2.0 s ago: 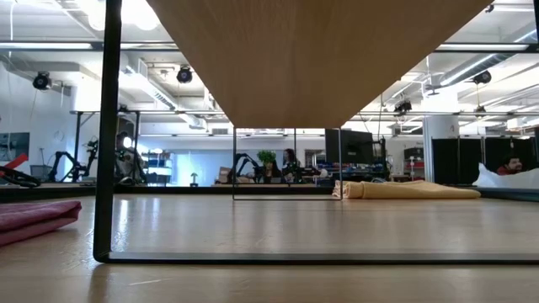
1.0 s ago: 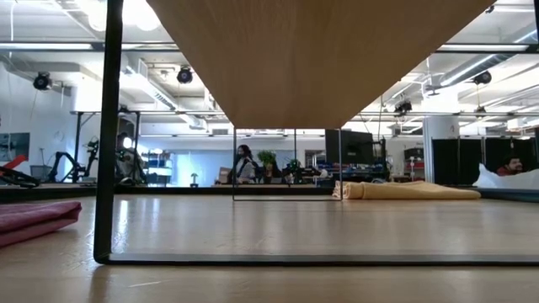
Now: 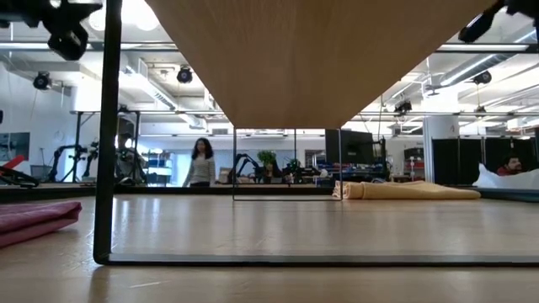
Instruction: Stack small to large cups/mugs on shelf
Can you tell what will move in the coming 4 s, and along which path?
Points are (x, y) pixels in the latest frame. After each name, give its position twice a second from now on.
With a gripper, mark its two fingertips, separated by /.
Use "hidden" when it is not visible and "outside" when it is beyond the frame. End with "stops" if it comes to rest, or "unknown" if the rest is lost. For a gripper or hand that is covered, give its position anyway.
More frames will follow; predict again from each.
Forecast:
left gripper: (102, 3)/(102, 7) (121, 44)/(121, 53) (136, 93)/(136, 105) (138, 110)/(137, 118) (139, 116)/(137, 124) stops
right gripper: outside (433, 20)/(443, 6) (423, 40)/(434, 19) (415, 55)/(422, 36) stops

